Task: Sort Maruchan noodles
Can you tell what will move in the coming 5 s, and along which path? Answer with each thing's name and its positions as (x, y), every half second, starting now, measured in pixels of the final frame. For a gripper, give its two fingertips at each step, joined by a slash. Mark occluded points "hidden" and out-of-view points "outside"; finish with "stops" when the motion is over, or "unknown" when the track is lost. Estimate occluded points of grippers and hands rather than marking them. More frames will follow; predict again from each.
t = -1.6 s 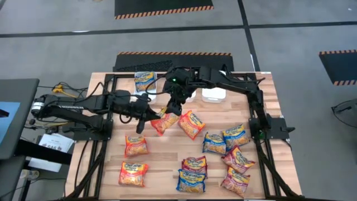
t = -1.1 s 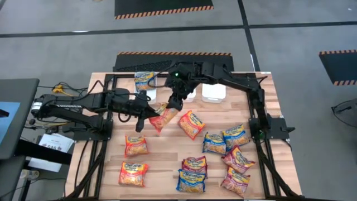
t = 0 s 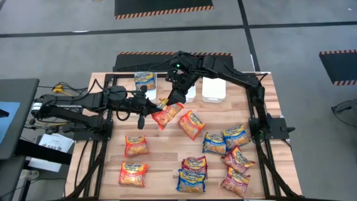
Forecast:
orange noodle packet: (167, 114) (167, 113) (167, 113) (166, 113) (165, 113) (165, 112) (170, 103) (184, 82) (199, 61) (204, 63) (209, 68)
robot's left gripper: (162, 108)/(162, 108) (162, 108)/(162, 108) (162, 108)/(162, 108) (162, 105)/(162, 105) (162, 104)/(162, 105) (161, 102)/(161, 106) (148, 91)/(149, 96) (140, 83)/(141, 87) (132, 73)/(135, 77) (128, 71)/(131, 75) (127, 71)/(130, 74)
robot's right gripper: (167, 106)/(168, 101) (168, 97)/(169, 94) (167, 103)/(167, 99) (165, 108)/(166, 103) (165, 107)/(165, 107) (165, 107)/(165, 106) (173, 96)/(173, 95) (189, 66)/(189, 65) (203, 49)/(203, 49) (205, 57)/(206, 57) (208, 64)/(208, 64)

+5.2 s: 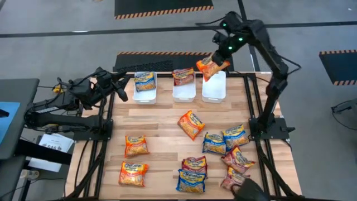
orange noodle packet: (213, 66) (220, 65) (219, 66) (216, 70) (214, 72) (213, 74) stops
robot's right gripper: (213, 61)/(213, 61) (226, 60)/(227, 59) (222, 65)/(223, 64) (222, 68)/(223, 68) (216, 70)/(217, 70) (214, 74)/(215, 74) (214, 75)/(216, 74) (214, 73)/(219, 71) (218, 69)/(223, 66) (214, 62)/(217, 59) (211, 65)/(212, 59)

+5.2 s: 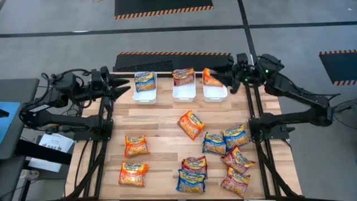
blue noodle packet: (191, 181) (191, 181) (191, 181) (191, 181) (191, 181) (191, 181) (192, 181) (192, 179) (193, 177) (193, 171) (191, 156)
robot's left gripper: (130, 81)/(131, 86) (143, 108)/(141, 112) (149, 124)/(148, 128) (156, 134)/(155, 138) (157, 136)/(156, 140) (157, 134)/(157, 138) (158, 133)/(158, 137) (157, 133)/(157, 137) (158, 133)/(158, 137) (158, 132)/(158, 136) (159, 129)/(159, 134)
robot's right gripper: (210, 76)/(209, 69) (204, 122)/(199, 117) (199, 151)/(199, 146) (199, 167)/(199, 160) (197, 175)/(197, 168) (196, 179)/(196, 172) (195, 178)/(196, 171) (197, 177)/(198, 172) (198, 175)/(198, 175) (195, 170)/(195, 170) (194, 156)/(194, 156)

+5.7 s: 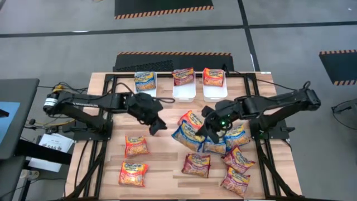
blue noodle packet: (189, 136) (188, 130) (186, 125) (183, 124) (182, 121) (180, 115) (178, 112) (177, 108) (169, 97) (162, 86) (156, 78)
robot's left gripper: (166, 125)/(167, 128) (168, 117)/(168, 119) (168, 113)/(167, 116) (169, 109)/(168, 114) (169, 111)/(167, 116) (170, 110)/(168, 115) (171, 109)/(169, 114) (171, 110)/(170, 112) (169, 106)/(169, 107) (158, 89)/(158, 90) (148, 77)/(148, 78)
robot's right gripper: (196, 135)/(196, 135) (195, 128)/(195, 128) (191, 123)/(191, 123) (191, 124)/(191, 124) (189, 118)/(189, 118) (185, 114)/(185, 114) (185, 110)/(185, 110) (184, 107)/(184, 107) (185, 102)/(184, 99) (193, 83)/(191, 80) (198, 63)/(198, 61)

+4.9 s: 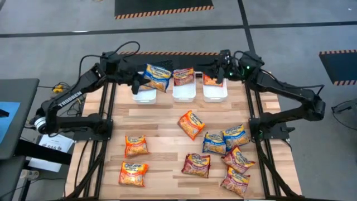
blue noodle packet: (157, 78) (153, 78) (149, 78) (144, 78) (146, 83) (146, 86) (146, 87) (147, 83) (148, 79) (148, 79) (148, 82)
robot's left gripper: (149, 78)/(149, 79) (144, 75)/(144, 76) (138, 79)/(138, 80) (140, 82)/(141, 82) (140, 85)/(143, 86) (139, 90)/(143, 91) (138, 88)/(142, 89) (139, 87)/(140, 87) (142, 81)/(142, 82) (141, 80)/(141, 80) (142, 86)/(144, 87)
robot's right gripper: (197, 66)/(197, 64) (203, 57)/(202, 56) stops

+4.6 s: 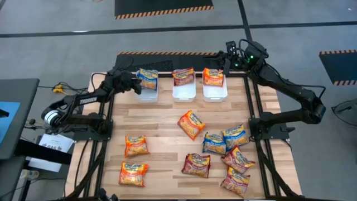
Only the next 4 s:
blue noodle packet: (148, 79) (148, 83) (148, 85) stops
robot's left gripper: (141, 80)/(141, 80) (142, 86)/(145, 87) (139, 84)/(143, 85) (144, 85)/(146, 86) (145, 89)/(148, 90) (147, 89)/(150, 90) (156, 69)/(156, 71) (148, 71)/(146, 75) (139, 78)/(138, 82)
robot's right gripper: (203, 59)/(202, 57) (203, 59)/(202, 57) (203, 59)/(202, 57) (203, 59)/(202, 57) (202, 60)/(202, 58) (202, 60)/(202, 58) (202, 78)/(202, 76) (207, 100)/(209, 99) (200, 112)/(204, 109)

